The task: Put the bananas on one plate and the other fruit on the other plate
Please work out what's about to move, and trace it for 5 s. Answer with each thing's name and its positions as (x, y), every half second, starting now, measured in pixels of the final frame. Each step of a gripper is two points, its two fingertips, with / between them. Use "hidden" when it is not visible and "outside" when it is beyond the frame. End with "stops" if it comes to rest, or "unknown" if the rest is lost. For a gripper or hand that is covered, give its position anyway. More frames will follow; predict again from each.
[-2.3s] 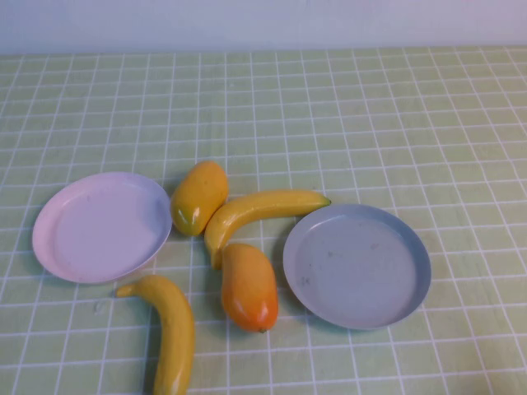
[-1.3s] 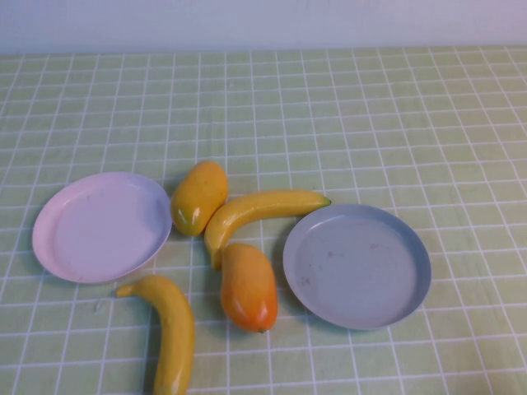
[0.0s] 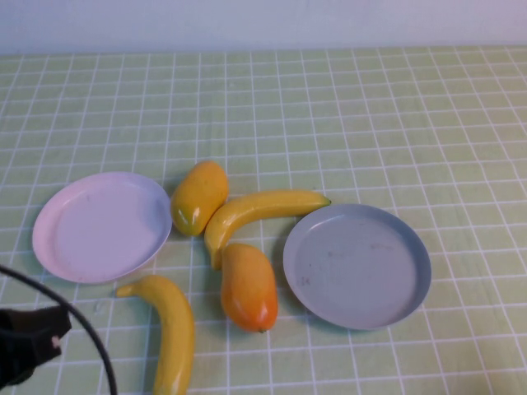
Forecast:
orange-red mango: (249, 286) (249, 286) (249, 286) (249, 286) (249, 286) (246, 290) (235, 289) (171, 260) (94, 224) (64, 208) (62, 186)
robot's left gripper: (59, 323)/(59, 323) (129, 248)/(129, 248) (260, 260)/(260, 260) (243, 258)/(298, 268) (227, 264)/(281, 277) (225, 284)/(277, 298) (219, 291)/(262, 306) (160, 202)/(202, 221) (47, 198)/(93, 204) (50, 213)/(96, 221) (46, 202)/(94, 209)

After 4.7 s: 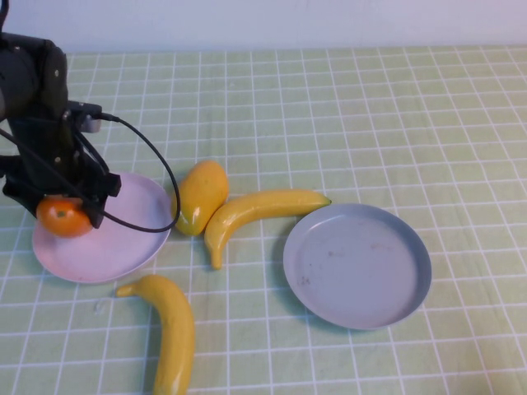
orange-red mango: (65, 207) (60, 171) (82, 221) (79, 233) (83, 239) (85, 239) (85, 239) (86, 239) (86, 239) (83, 239) (71, 240)
yellow mango: (198, 197) (198, 197) (198, 197) (198, 197) (198, 197) (198, 197) (198, 197) (181, 197) (151, 198) (126, 203) (122, 220)
robot's left gripper: (47, 213)/(94, 221) (37, 174)/(88, 179) (55, 198)/(107, 203) (95, 192)/(146, 189) (186, 156)/(231, 172) (175, 171)/(216, 191) (183, 186)/(222, 205) (192, 160)/(226, 174) (172, 120)/(212, 133) (115, 192)/(157, 208) (114, 212)/(153, 230)

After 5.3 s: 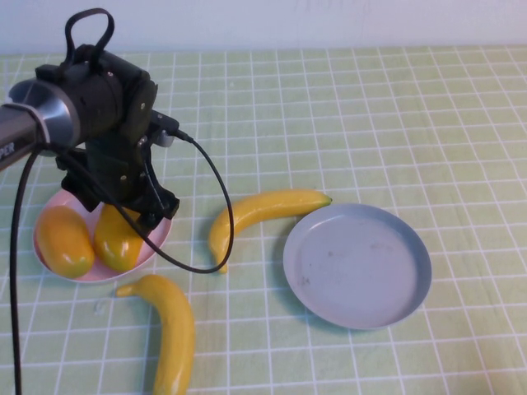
robot's left gripper: (99, 206)/(146, 228) (108, 174)/(118, 178) (59, 198)/(59, 198) outside outside outside outside stops
robot's right gripper: outside outside outside outside outside outside outside outside outside outside (492, 278)/(492, 278)

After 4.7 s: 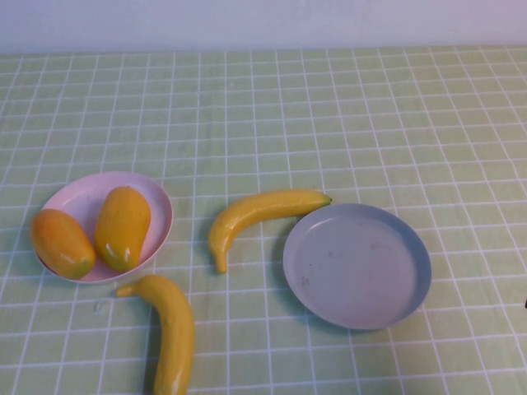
yellow banana: (171, 331) (171, 331) (181, 332) (190, 334) (200, 335) (364, 253) (380, 254) (386, 255) stops
robot's right gripper: outside (408, 272)/(408, 272) (202, 329)/(227, 316) (161, 328)/(199, 307) (182, 329)/(206, 313) (350, 243)/(376, 236) (375, 243)/(401, 238) (373, 235)/(421, 224) (302, 186)/(324, 157) (266, 217)/(264, 181) (266, 225)/(263, 193)

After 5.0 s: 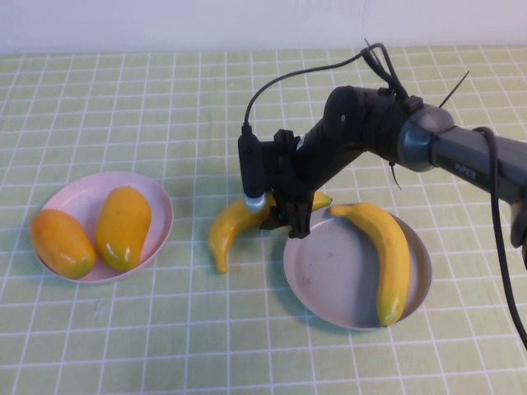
yellow banana: (258, 214) (293, 221) (329, 227) (354, 248) (349, 275) stops
robot's right gripper: (266, 225)/(263, 193) (257, 200)/(257, 179) (300, 158)/(326, 153) (351, 263)/(378, 264) (345, 274)/(382, 275) (370, 256)/(380, 255) (453, 327)/(453, 326) (454, 363)/(454, 363) (504, 321)/(504, 321) outside outside

